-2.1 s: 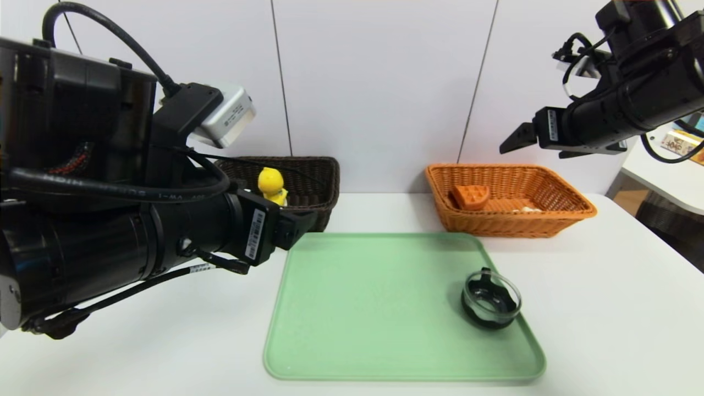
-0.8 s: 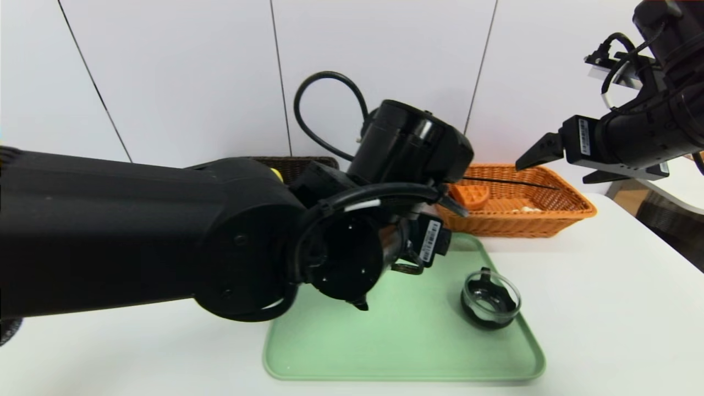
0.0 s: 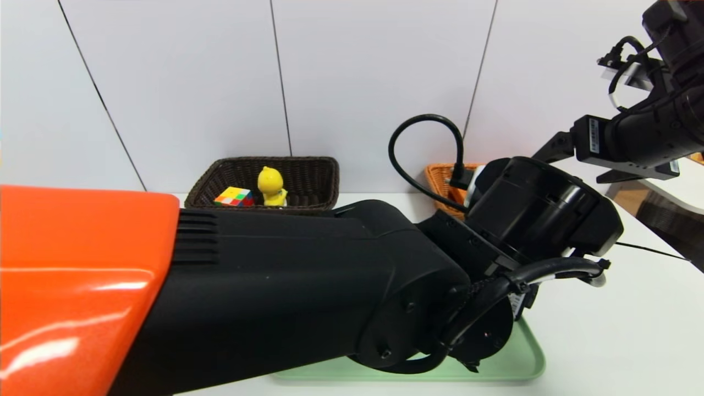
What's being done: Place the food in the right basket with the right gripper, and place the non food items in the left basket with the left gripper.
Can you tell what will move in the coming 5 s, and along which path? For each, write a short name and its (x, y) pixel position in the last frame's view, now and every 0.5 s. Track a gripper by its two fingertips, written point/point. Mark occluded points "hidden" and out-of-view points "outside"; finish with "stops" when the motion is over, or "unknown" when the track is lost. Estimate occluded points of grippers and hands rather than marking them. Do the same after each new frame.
robot's left gripper: (433, 242)/(506, 271) (440, 252)/(511, 279) (434, 263)/(501, 289) (426, 269)/(488, 291) (424, 269)/(485, 290) (419, 268)/(477, 287) (418, 264)/(476, 284) (419, 269)/(475, 289) (417, 271)/(473, 291) (428, 275)/(459, 287) (443, 276)/(445, 277)
robot's right gripper: (533, 159)/(594, 172) (539, 156)/(602, 170) (542, 163)/(605, 176) (550, 177)/(615, 190) (553, 185)/(618, 197) (546, 190)/(611, 201) (543, 193)/(609, 203) (543, 196)/(608, 206) stops

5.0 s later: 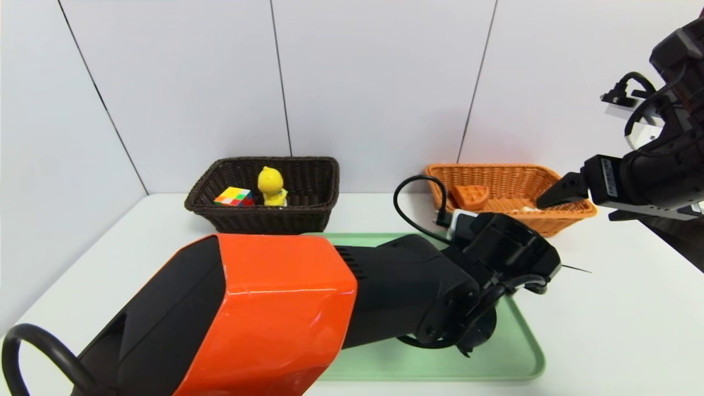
small glass bowl with black base: hidden hidden (400, 202) (337, 166) (311, 164) (308, 182) (306, 197) stops
robot's left gripper: (443, 276)/(445, 277) (434, 254)/(437, 254) (386, 197)/(389, 198) (306, 144)/(308, 145) (278, 157)/(281, 157) (276, 167)/(292, 169) (261, 156)/(299, 158) (224, 138)/(278, 137) (116, 168)/(196, 164) outside/(82, 247) outside/(28, 272)
robot's right gripper: (540, 198)/(605, 208) (540, 197)/(606, 207) (537, 190)/(601, 201) (533, 191)/(596, 202) (529, 192)/(592, 203) (529, 192)/(592, 203) (529, 192)/(592, 203) (522, 192)/(586, 202) (530, 216)/(594, 221) (619, 236)/(683, 238) outside

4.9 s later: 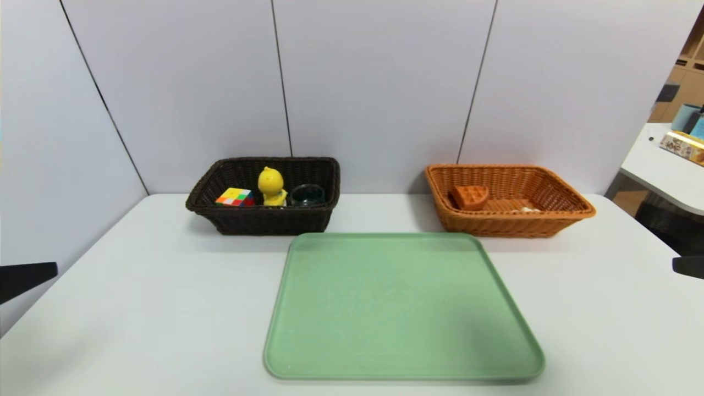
robot's left gripper: outside/(47, 262) outside outside outside/(18, 381) outside outside outside outside outside stops
robot's right gripper: (681, 252)/outside outside outside outside outside outside outside outside outside outside outside

